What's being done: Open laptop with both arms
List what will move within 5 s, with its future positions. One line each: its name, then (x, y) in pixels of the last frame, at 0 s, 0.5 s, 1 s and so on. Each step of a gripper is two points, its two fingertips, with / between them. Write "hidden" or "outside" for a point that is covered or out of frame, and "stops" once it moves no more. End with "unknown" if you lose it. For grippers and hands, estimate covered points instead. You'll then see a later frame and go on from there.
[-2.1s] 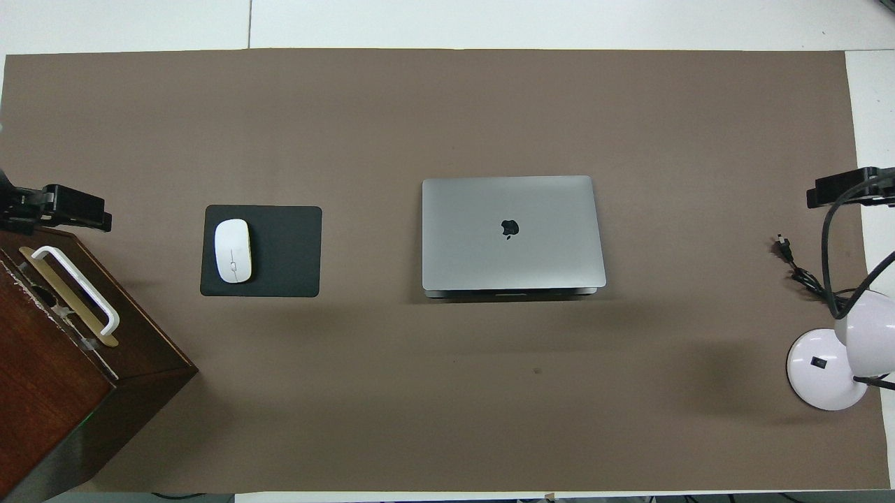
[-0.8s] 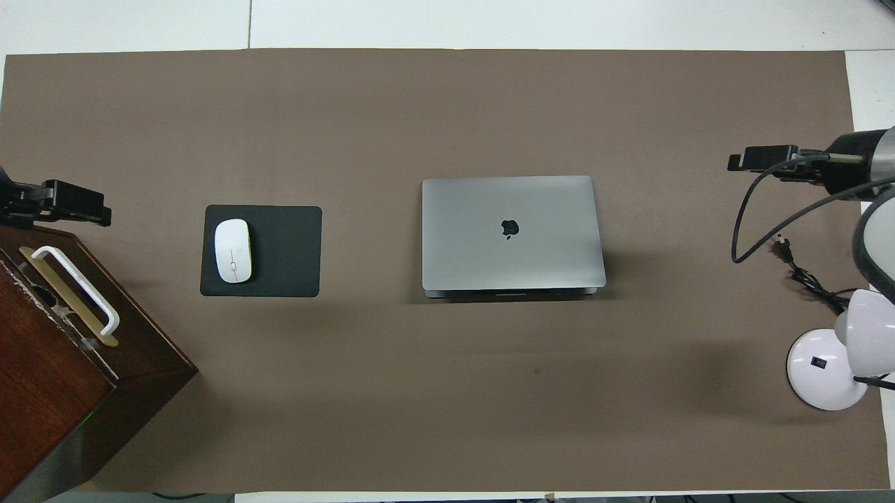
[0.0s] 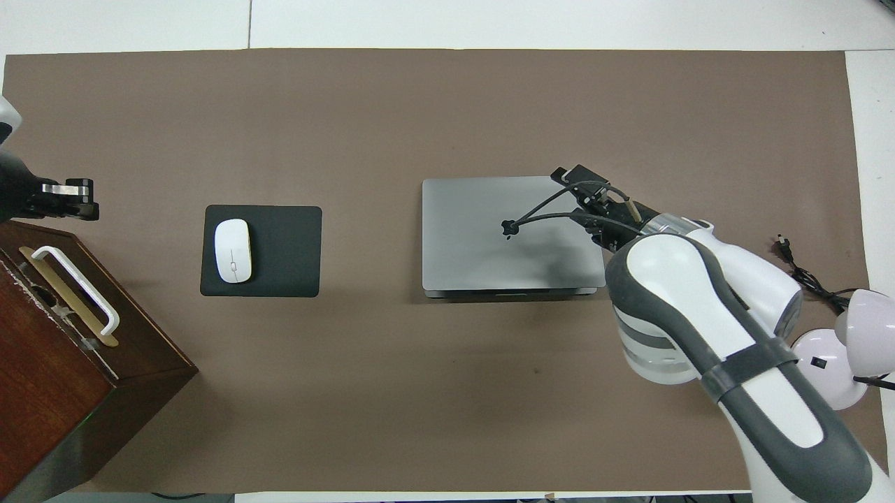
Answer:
robot's left gripper: (90, 211)/(90, 211) (156, 204)/(156, 203) (243, 218)/(243, 218) (314, 249)/(314, 249) (358, 272)/(358, 272) (387, 286)/(386, 285) (410, 298)/(409, 298) (420, 282)/(419, 282) (424, 277)/(424, 277) stops
robot's right gripper: (573, 211)/(555, 175) (531, 248)/(516, 210) (523, 283)/(508, 245) (543, 309)/(529, 271) (564, 308)/(553, 269) (566, 307)/(556, 268) (565, 309)/(554, 271) (565, 309)/(553, 271) (564, 313)/(551, 275) (564, 303)/(552, 265) (562, 286)/(550, 247)

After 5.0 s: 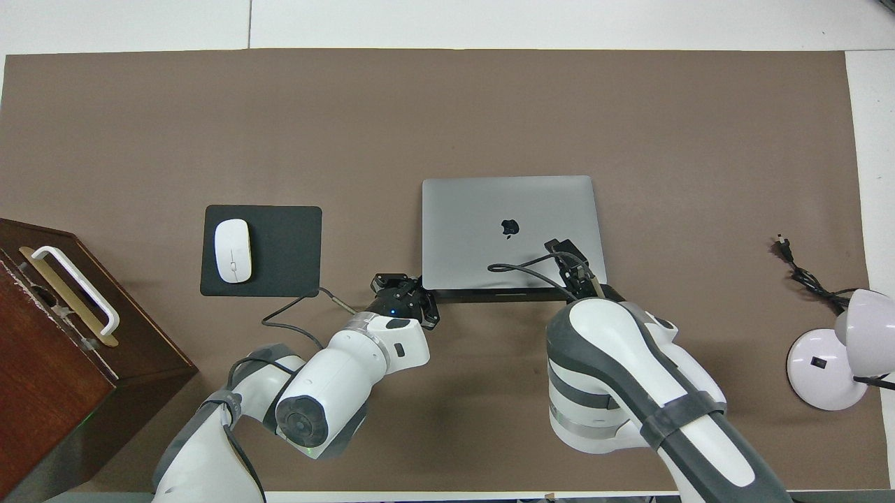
silver laptop: (512, 236) (513, 236) (514, 235) (515, 229) (515, 221) stops
robot's left gripper: (427, 274)/(427, 274) (429, 274)/(428, 274) (430, 275)/(429, 275) (430, 275)/(429, 275) (430, 275)/(429, 275) (430, 275)/(429, 275) (430, 275)/(429, 275) (429, 274)/(429, 274) (415, 262)/(414, 262) (395, 268)/(395, 267) (346, 271)/(346, 271)
robot's right gripper: (561, 284)/(549, 246) (552, 270)/(540, 232) (539, 225)/(527, 185) (547, 183)/(535, 141) (568, 146)/(561, 100) (564, 138)/(557, 93) (466, 164)/(445, 122) (557, 23)/outside outside (793, 117)/(728, 127) (865, 200)/(787, 199)

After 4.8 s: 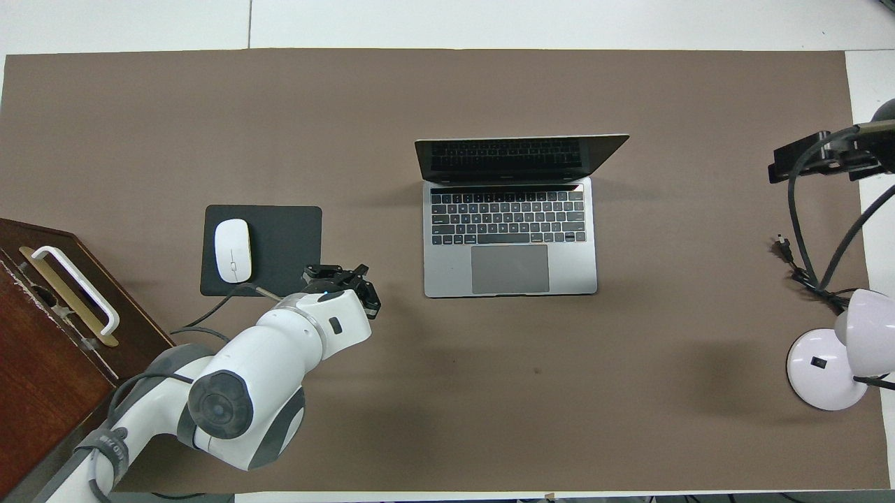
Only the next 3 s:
robot's left gripper: (361, 268)/(361, 268) (299, 269)/(298, 268) (239, 261)/(239, 260) (195, 259)/(162, 250) (140, 245)/(69, 240) (107, 233)/(34, 233) (93, 226)/(17, 230)
robot's right gripper: (854, 175)/(778, 177) (875, 231)/(797, 224) outside/(815, 212) outside/(817, 205) (894, 200)/(814, 204) (890, 204)/(810, 207) (880, 216)/(801, 219)

